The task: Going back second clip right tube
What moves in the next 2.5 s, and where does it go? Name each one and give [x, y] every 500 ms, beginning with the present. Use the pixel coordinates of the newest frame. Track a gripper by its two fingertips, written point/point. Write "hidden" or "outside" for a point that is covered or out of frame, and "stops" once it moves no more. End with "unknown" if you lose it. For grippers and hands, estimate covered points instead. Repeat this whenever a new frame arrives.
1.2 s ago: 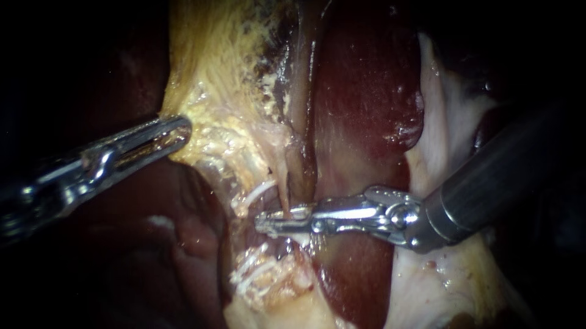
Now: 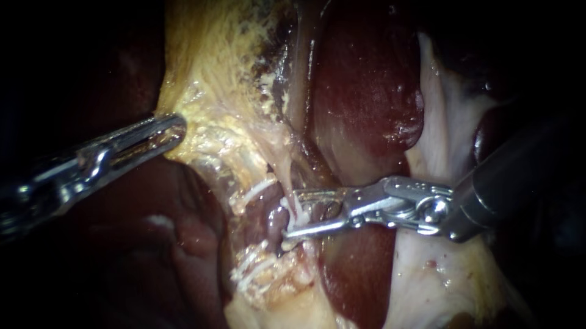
white surgical clip: [298, 213] [291, 216] [282, 219] [283, 220] [283, 222] [290, 226]
yellowish gallbladder: [234, 90] [234, 90] [234, 90] [233, 90] [234, 90] [246, 94]
left gripper: [182, 119]/[184, 133] [182, 119]/[184, 133] [182, 119]/[184, 133] [180, 119]/[182, 133] [183, 120]/[184, 133] [207, 129]/[208, 143]
right gripper: [293, 195]/[284, 235] [291, 194]/[282, 234] [281, 197]/[274, 236] [327, 181]/[328, 232] [344, 149]/[349, 207] [349, 146]/[355, 206]

